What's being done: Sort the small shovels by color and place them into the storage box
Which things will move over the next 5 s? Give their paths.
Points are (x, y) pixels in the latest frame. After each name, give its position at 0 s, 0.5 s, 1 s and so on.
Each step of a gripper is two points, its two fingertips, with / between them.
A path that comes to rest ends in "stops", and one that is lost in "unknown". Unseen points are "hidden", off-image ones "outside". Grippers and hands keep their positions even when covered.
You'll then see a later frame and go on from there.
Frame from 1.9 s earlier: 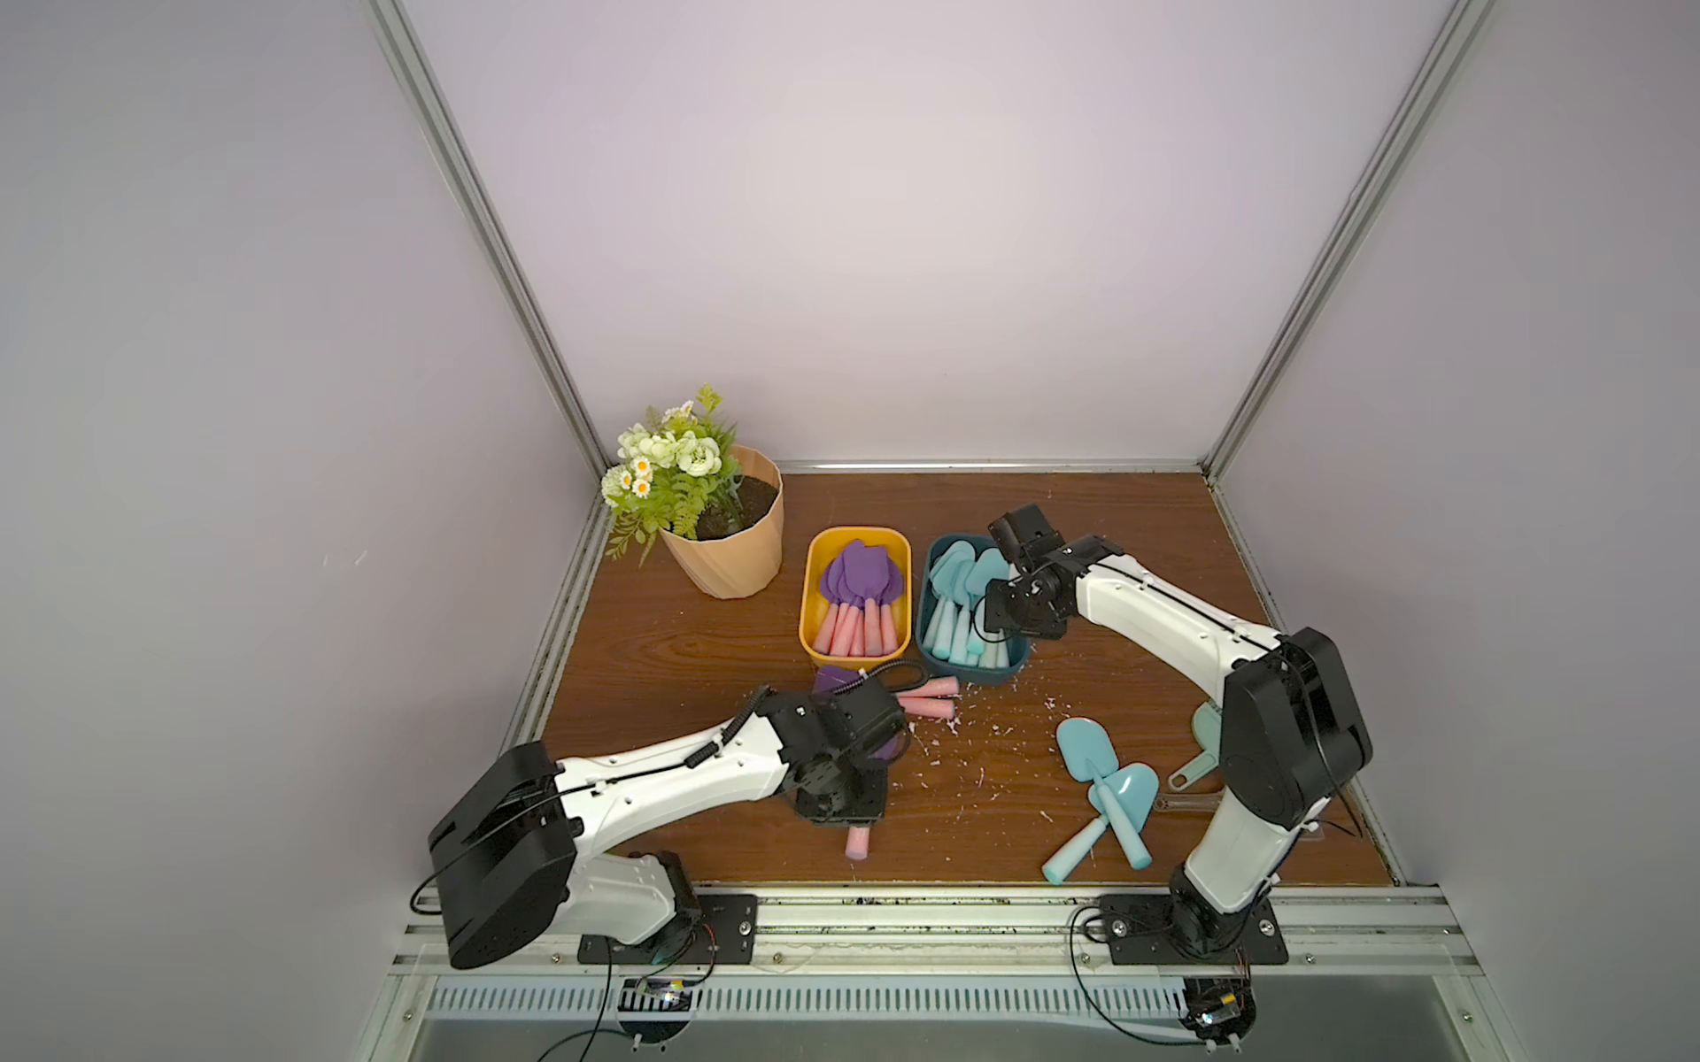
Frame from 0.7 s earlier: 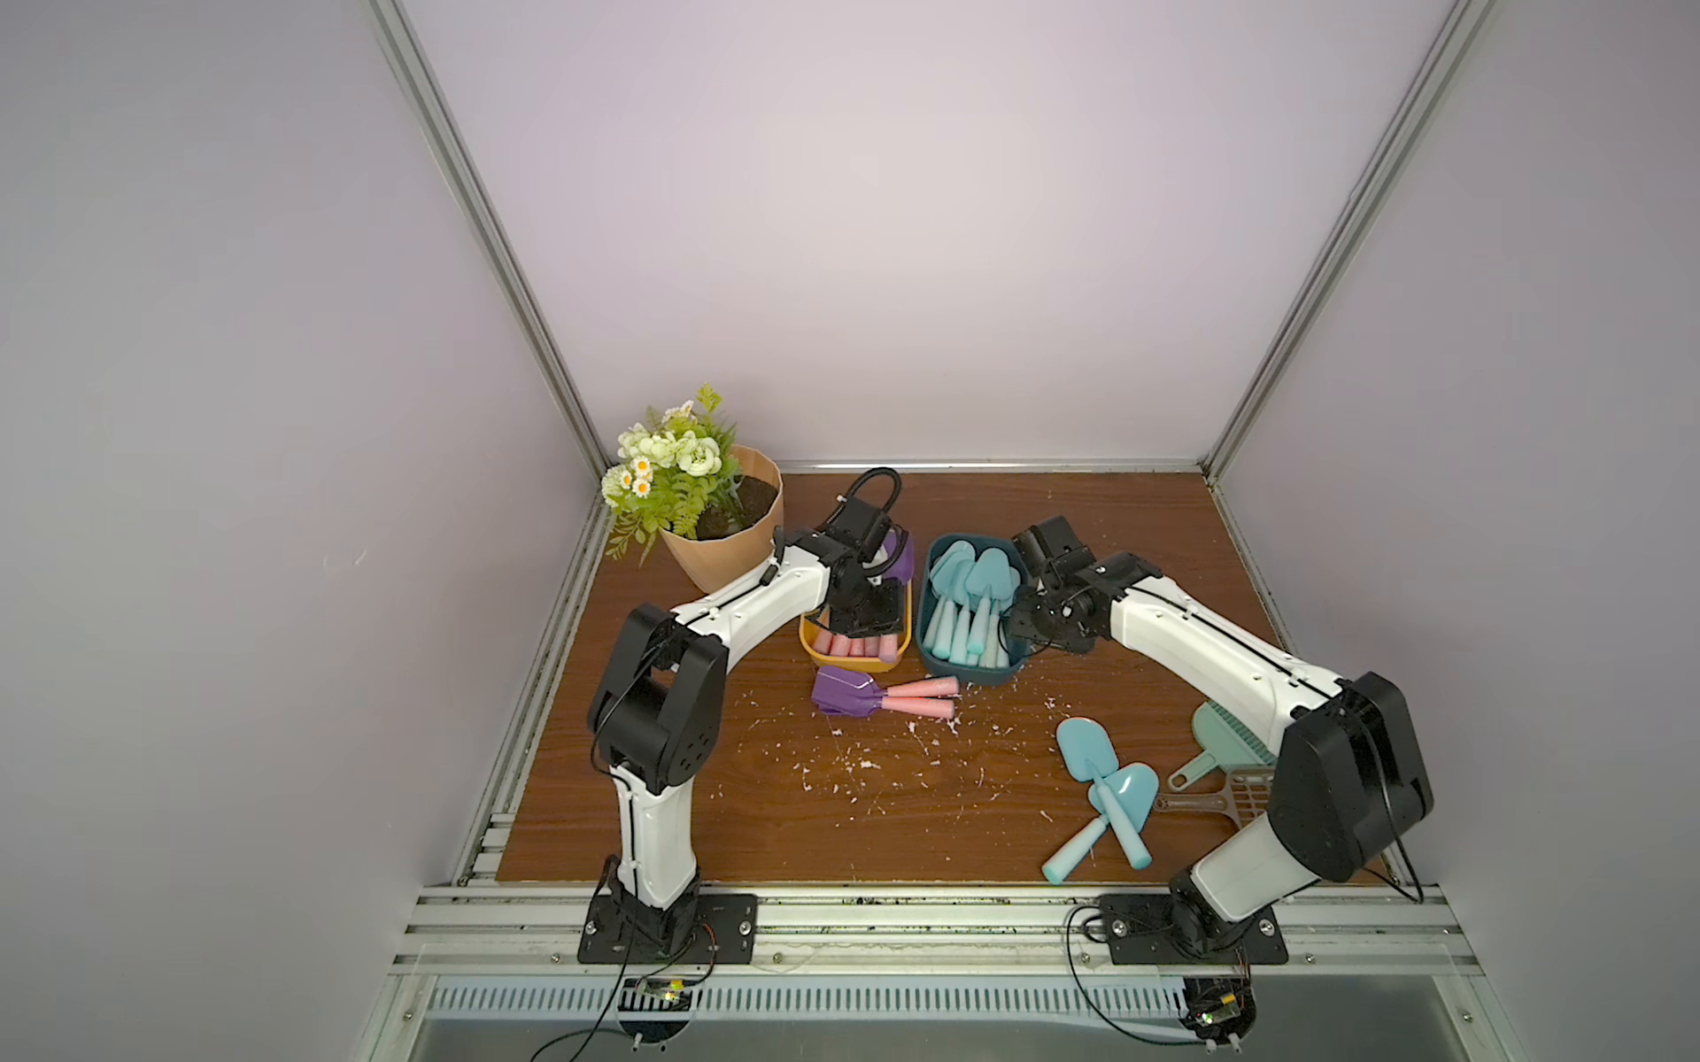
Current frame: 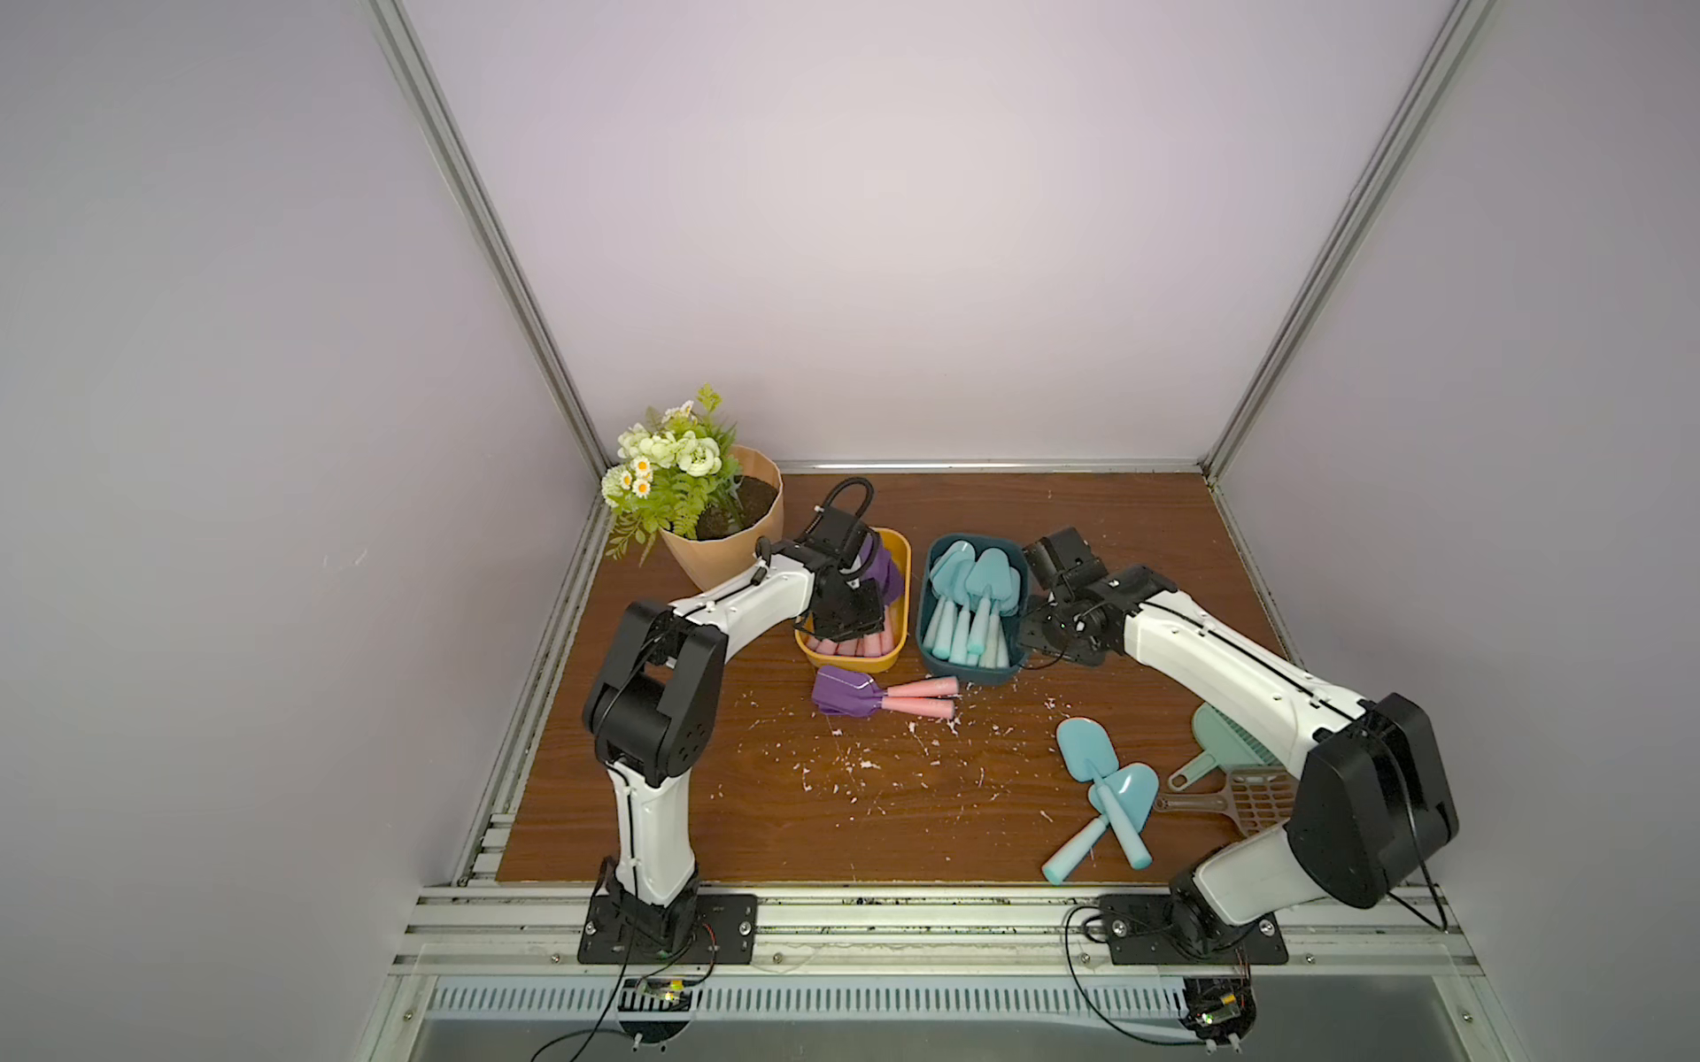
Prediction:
light blue shovel: (1102, 786) (1102, 786) (1102, 786) (1104, 765) (1074, 677) (1001, 604) (985, 600) stops
robot's left gripper: (870, 632)/(882, 628) (866, 630)/(899, 621) (881, 586)/(916, 578) (882, 597)/(916, 590) (874, 610)/(908, 603) (849, 620)/(883, 612) (839, 638)/(874, 630) (849, 704)/(888, 702) (836, 737)/(876, 728) (840, 729)/(879, 717) (832, 753)/(871, 739)
robot's right gripper: (1026, 633)/(1063, 642) (1033, 650)/(1072, 660) (1090, 775)/(1130, 795) (1090, 809)/(1106, 818) (1062, 695)/(1077, 701) (997, 623)/(1011, 626) (972, 618)/(1010, 624) (963, 620)/(993, 622) (929, 682)/(953, 680) (913, 710)/(935, 706) (903, 751)/(925, 746)

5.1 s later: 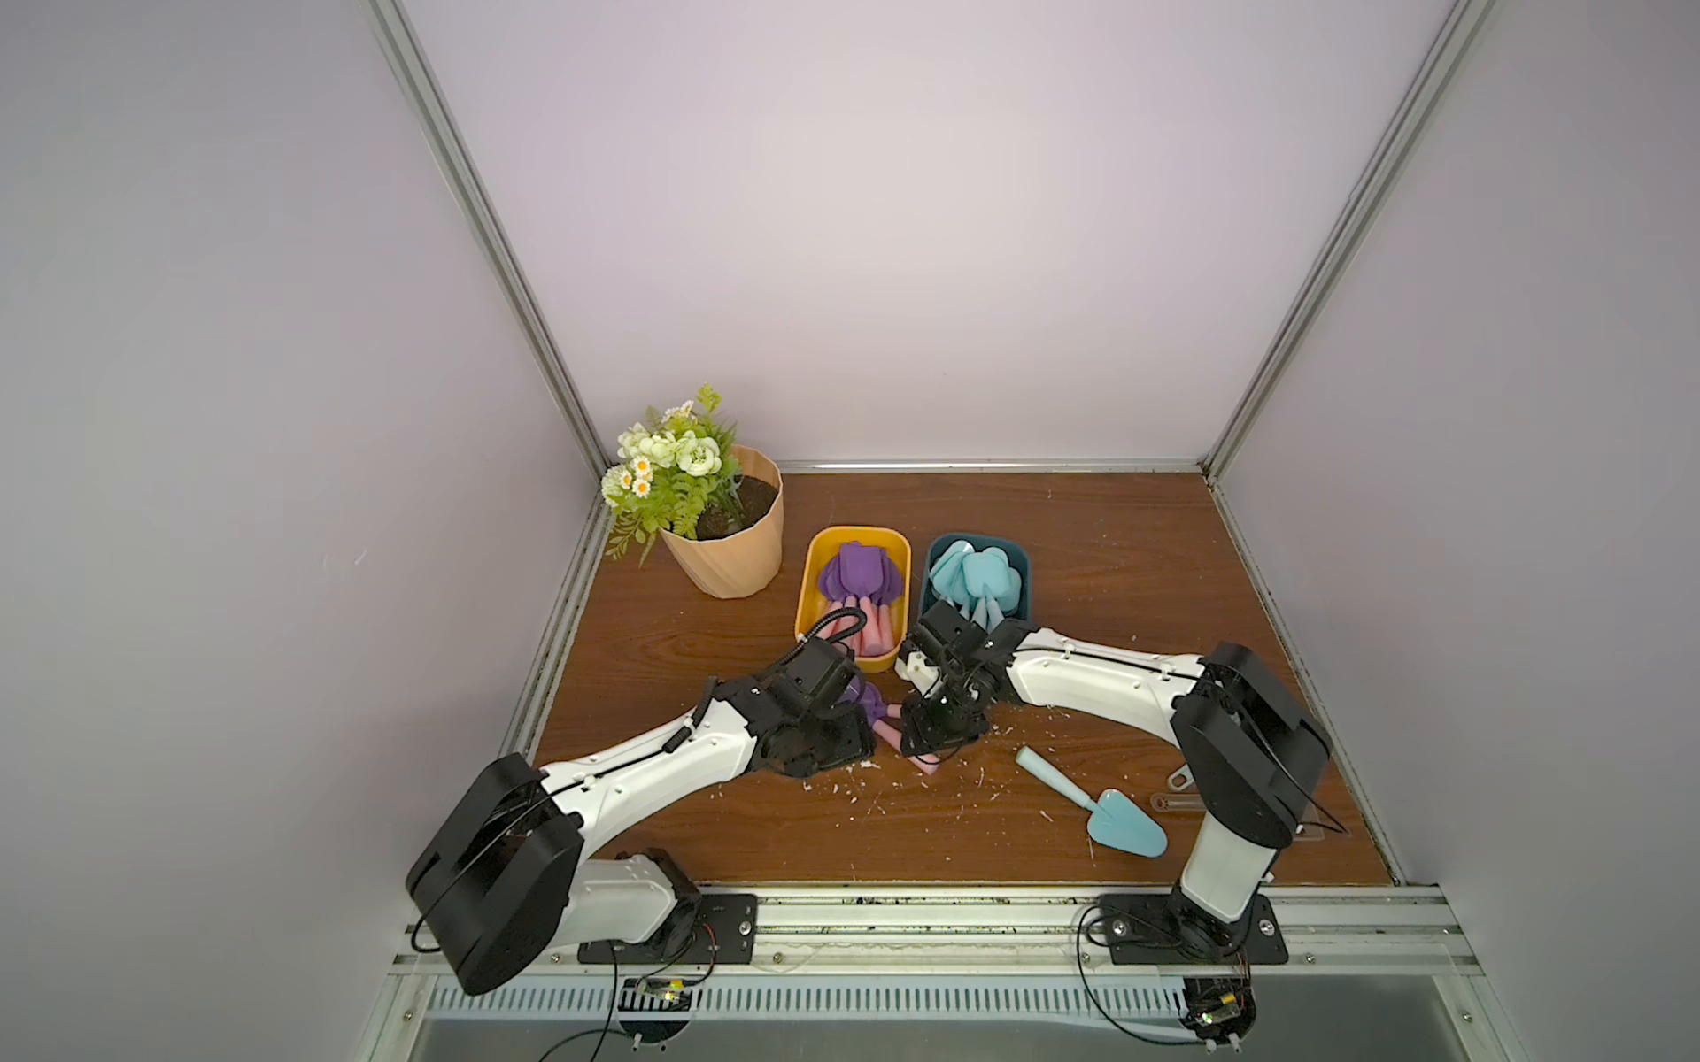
robot's left gripper: (834, 758)/(874, 744) (853, 764)/(894, 754) (879, 753)/(920, 744) (903, 738)/(944, 728) (892, 741)/(934, 731) (922, 699)/(961, 689) (923, 718)/(960, 708) (887, 742)/(928, 735) (883, 741)/(925, 731) (888, 747)/(926, 722) (893, 762)/(922, 737)
robot's right gripper: (897, 754)/(919, 750) (917, 707)/(946, 703) (992, 659)/(1023, 662) (1003, 667)/(1035, 669) (1010, 663)/(1042, 664) (1009, 663)/(1042, 663) (1016, 663)/(1049, 664) stops

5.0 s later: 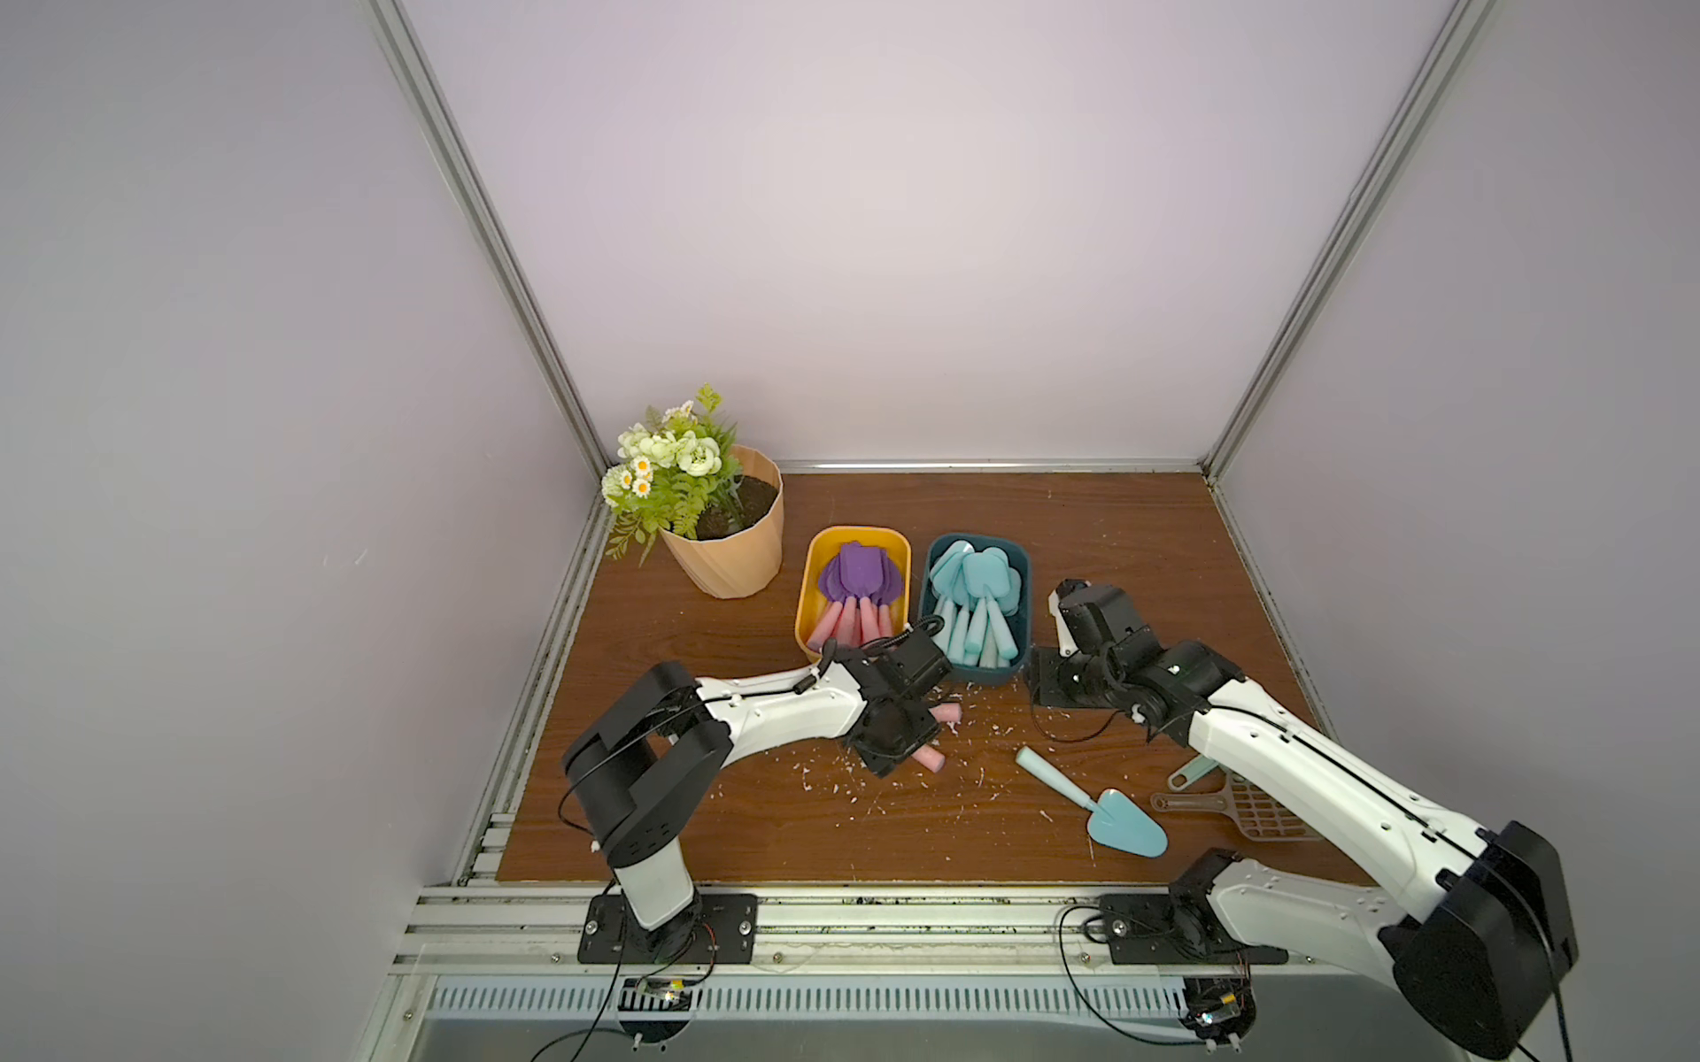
purple shovel with pink handle: (877, 725) (862, 707) (826, 657) (840, 615) (863, 574) stops
robot's left gripper: (894, 762)/(922, 738) (887, 775)/(899, 765) (836, 715)/(849, 706) (877, 598)/(890, 596) (866, 616)/(886, 615) (856, 577)/(893, 572) (865, 585)/(901, 580) (869, 594)/(904, 589) stops
robot's right gripper: (1019, 675)/(1052, 676) (1018, 679)/(1051, 680) (1007, 653)/(1040, 656) (1010, 632)/(1043, 638) (1016, 641)/(1051, 649) (1004, 713)/(1043, 720) (1060, 789)/(1087, 804) (1094, 819)/(1115, 840) (1069, 718)/(1091, 736) (1111, 767)/(1133, 782) (1082, 815)/(1103, 830)

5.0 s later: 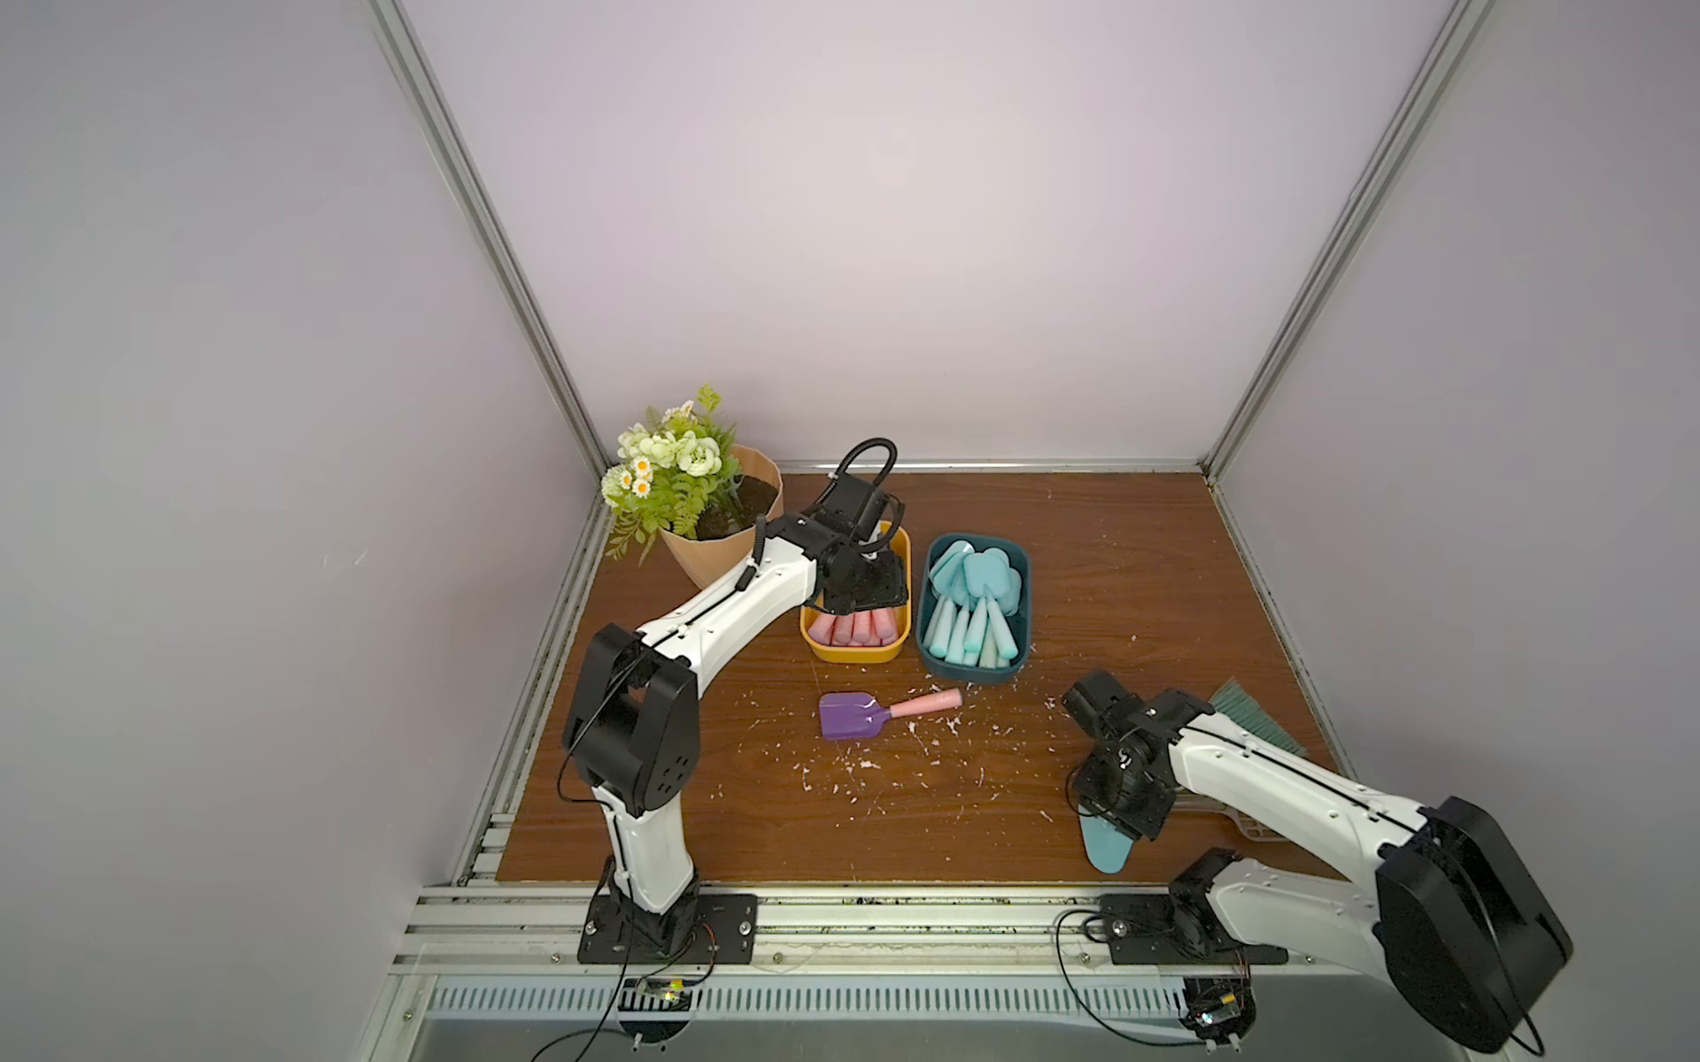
light blue shovel: (1110, 804) (1033, 733) (1031, 735) (1031, 735) (1033, 733) (1039, 738) (1039, 739) (1043, 746) (1046, 749) (1055, 758) (1014, 671)
robot's right gripper: (1087, 817)/(1108, 832) (1006, 719)/(1022, 732) (1037, 657)/(1053, 668) (1034, 654)/(1048, 665) (1025, 670)/(1039, 681) (1043, 698)/(1058, 709) (1048, 685)/(1066, 693) (1058, 739)/(1076, 746) (1039, 752)/(1075, 762) (1055, 786)/(1078, 788) (1037, 703)/(1050, 705)

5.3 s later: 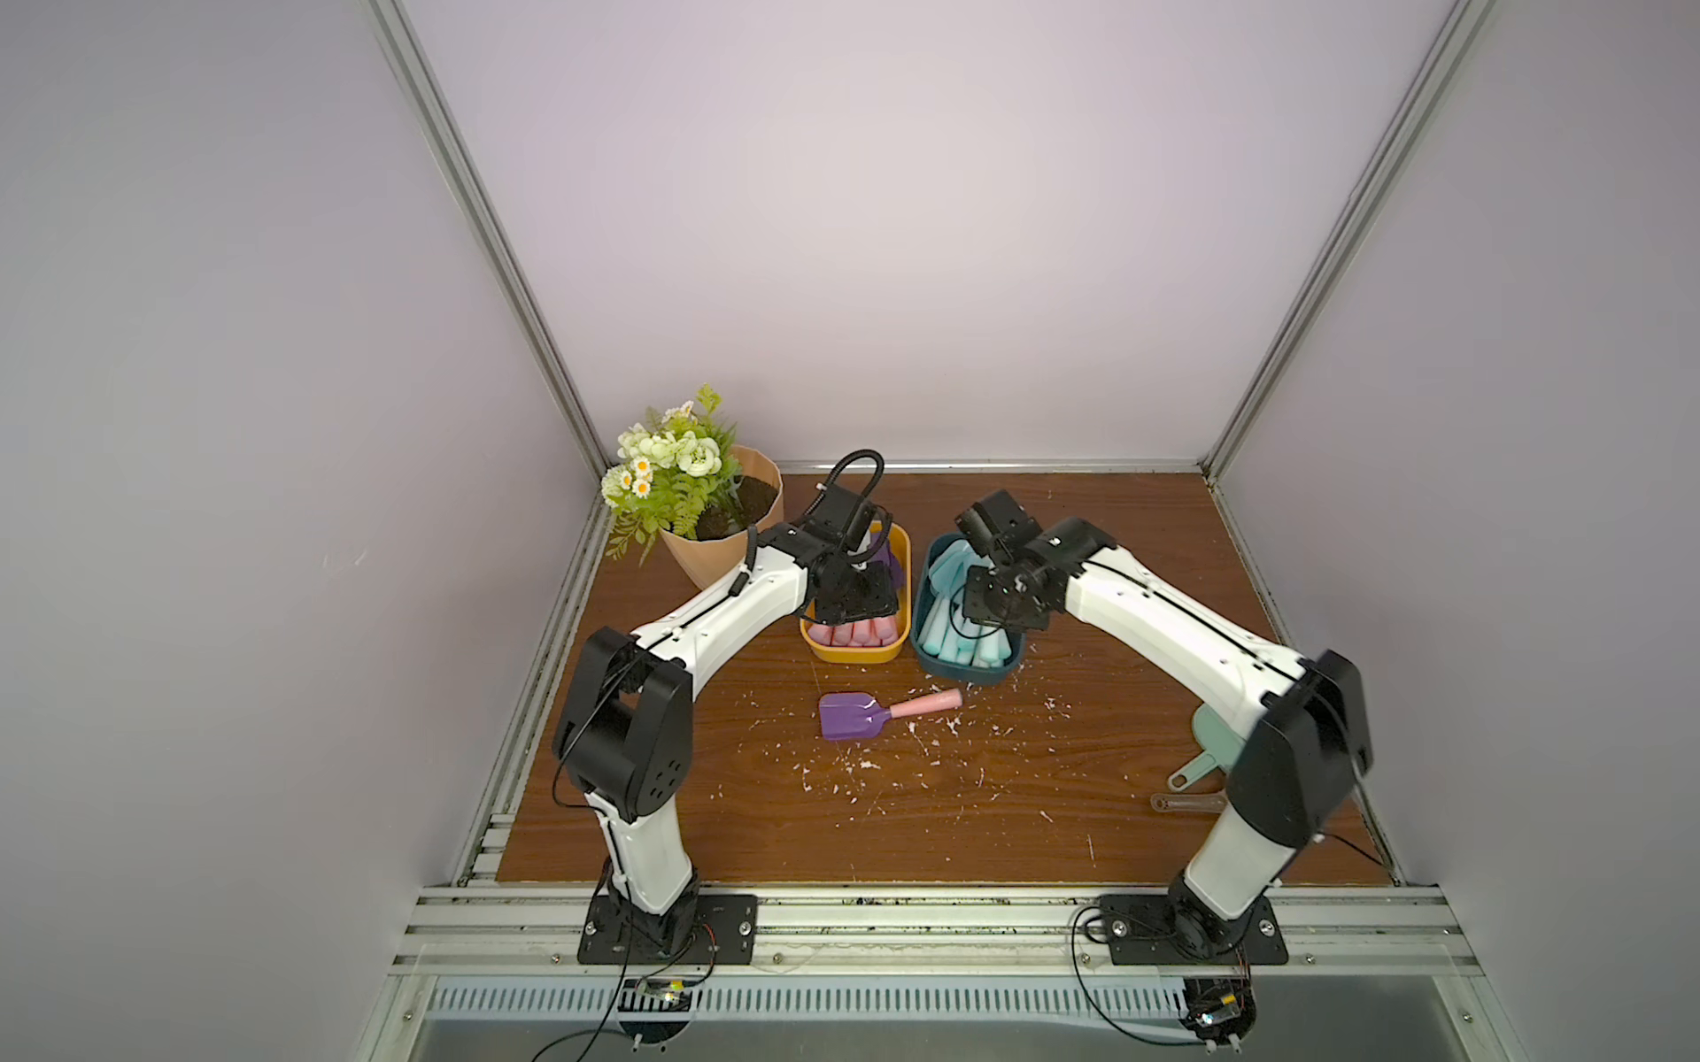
purple shovel with pink handle: (882, 712) (882, 712) (882, 712) (882, 712) (886, 718) (890, 731) (887, 735) (886, 734) (885, 721) (862, 597) (845, 561)
robot's left gripper: (864, 612)/(897, 605) (849, 612)/(881, 606) (835, 641)/(869, 633) (816, 697)/(851, 685) (810, 720)/(845, 705) (826, 760)/(862, 746) (876, 758)/(913, 750) (887, 772)/(906, 768) (879, 752)/(894, 750) (855, 598)/(868, 595) (843, 602)/(856, 601)
robot's right gripper: (983, 609)/(995, 611) (939, 603)/(950, 604) (952, 590)/(975, 592) (912, 680)/(923, 678) (916, 707)/(926, 705) (922, 748)/(932, 746) (952, 707)/(964, 706) (1001, 700)/(1013, 700) (1008, 689)/(1020, 691) (1005, 661)/(1017, 663) (1005, 658)/(1018, 660)

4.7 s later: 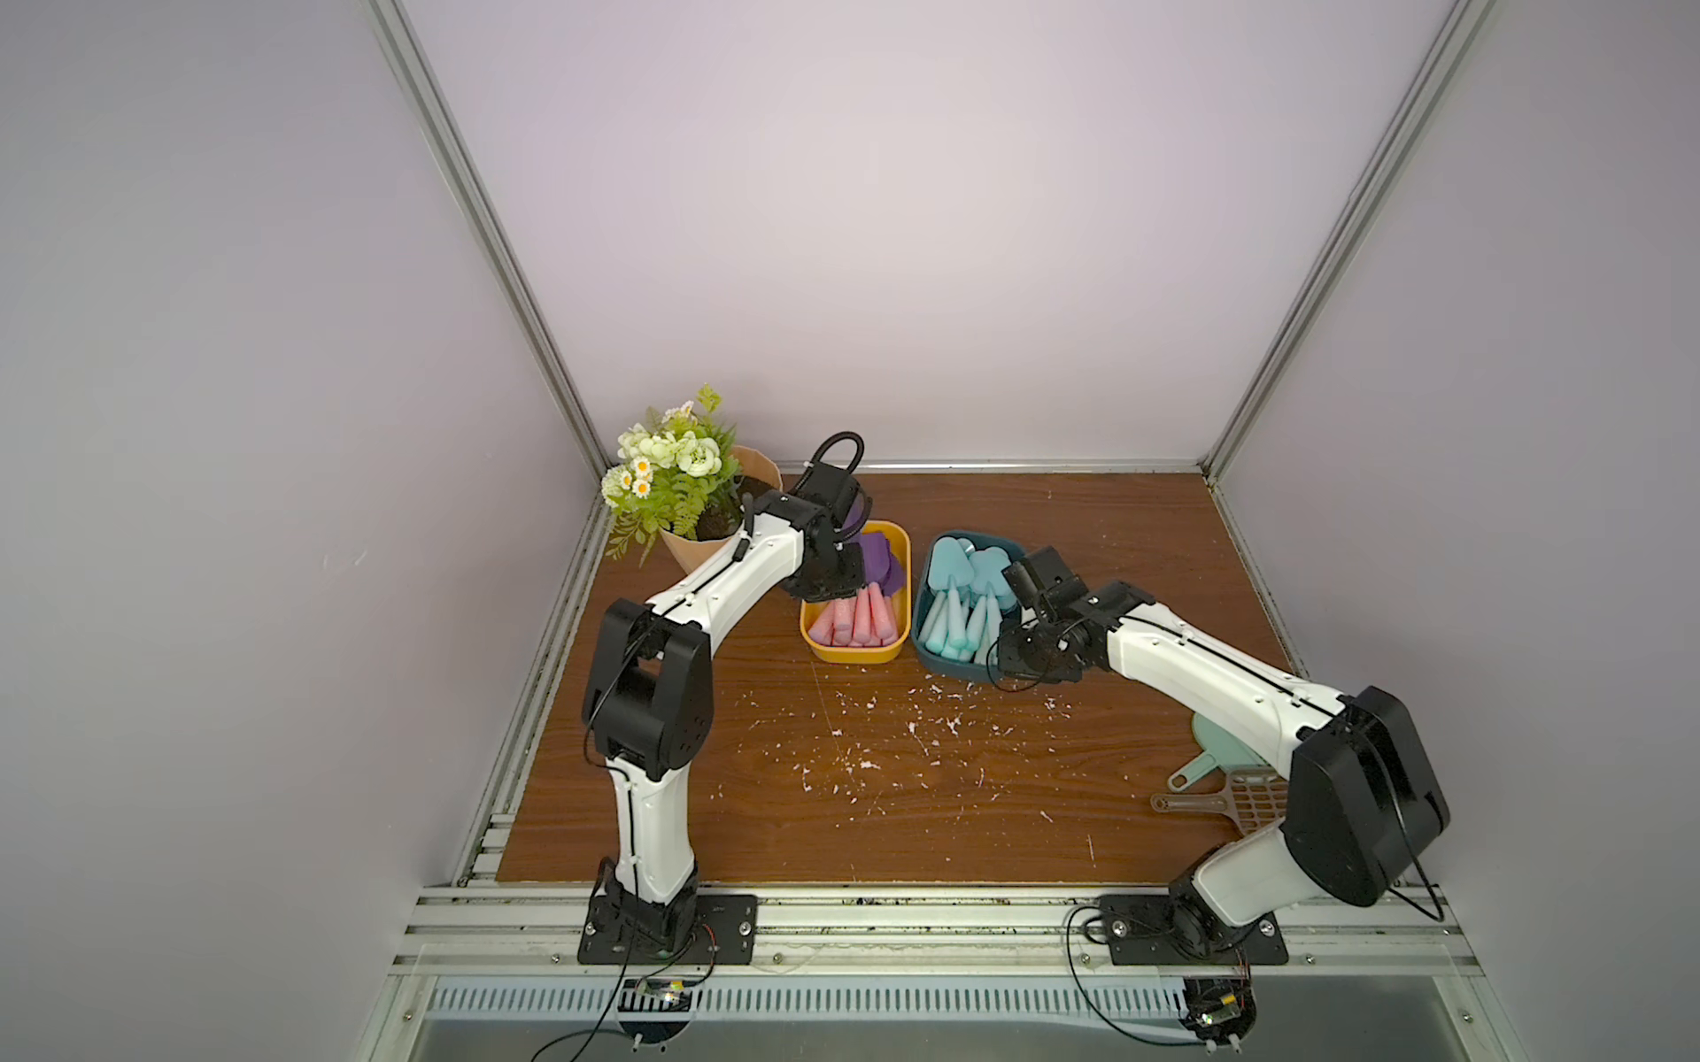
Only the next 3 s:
purple shovel with pink handle: (845, 550) (845, 568) (843, 585) stops
robot's left gripper: (841, 594)/(854, 592) (838, 608)/(861, 606) (803, 574)/(850, 570) (661, 589)/(725, 578) (667, 612)/(729, 606) (661, 634)/(724, 627) (659, 619)/(723, 612)
robot's right gripper: (1005, 662)/(1018, 664) (1004, 658)/(1018, 661) (1036, 641)/(1054, 646) (1143, 621)/(1189, 645) (1128, 633)/(1173, 644) (1102, 628)/(1166, 634) (1099, 624)/(1163, 629)

